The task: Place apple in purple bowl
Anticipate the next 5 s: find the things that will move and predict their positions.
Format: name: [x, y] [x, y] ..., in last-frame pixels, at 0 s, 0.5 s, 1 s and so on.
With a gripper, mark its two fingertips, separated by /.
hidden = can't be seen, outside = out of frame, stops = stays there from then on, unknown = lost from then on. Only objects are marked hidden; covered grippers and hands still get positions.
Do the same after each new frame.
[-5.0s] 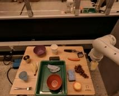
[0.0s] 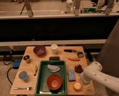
red-yellow apple: [77, 86] [77, 86] [77, 86] [76, 86] [76, 86] [76, 86] [76, 86] [76, 86] [75, 86] stops
robot's right gripper: [84, 91]/[78, 76] [83, 91]/[78, 78] [81, 86]/[80, 83] [80, 83]/[79, 81] [81, 85]/[79, 79] [83, 89]/[78, 77] [82, 90]/[78, 78] [83, 92]/[77, 78] [81, 89]/[78, 81] [83, 93]/[76, 78] [83, 93]/[76, 78]

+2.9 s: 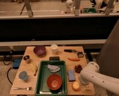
red-yellow apple: [76, 86] [76, 86] [75, 86] [75, 87] [75, 87] [74, 85] [74, 84] [73, 82] [73, 81] [72, 79] [72, 78]
robot's right gripper: [82, 89]/[78, 78] [83, 92]/[77, 78] [81, 89]/[78, 81] [83, 92]/[76, 78] [83, 93]/[76, 78] [82, 94]/[74, 80] [81, 95]/[72, 81] [80, 95]/[72, 82] [79, 91]/[75, 85] [77, 85]/[77, 84] [76, 81]/[75, 79]

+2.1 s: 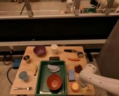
red-yellow apple: [75, 87] [74, 85] [74, 84] [73, 82] [73, 81] [72, 79] [71, 77] [71, 76] [70, 74] [70, 73] [69, 71]
robot's right gripper: [83, 93]/[76, 78] [82, 94]/[74, 80] [81, 95]/[72, 81] [80, 95]/[72, 82] [78, 90]/[76, 86] [77, 85]/[76, 84] [76, 81]/[75, 78] [74, 75]/[74, 74] [76, 78]/[73, 73] [74, 76]/[71, 70] [71, 72]/[69, 69]

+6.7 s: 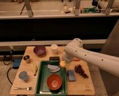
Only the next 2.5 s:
red-yellow apple: [63, 64] [60, 61] [57, 58] [55, 55] [54, 54] [52, 53]
robot's right gripper: [65, 65]/[63, 61] [62, 60]/[62, 59] [59, 57]/[58, 56] [57, 55]/[56, 54] [55, 53]/[55, 53] [54, 52]/[53, 51]

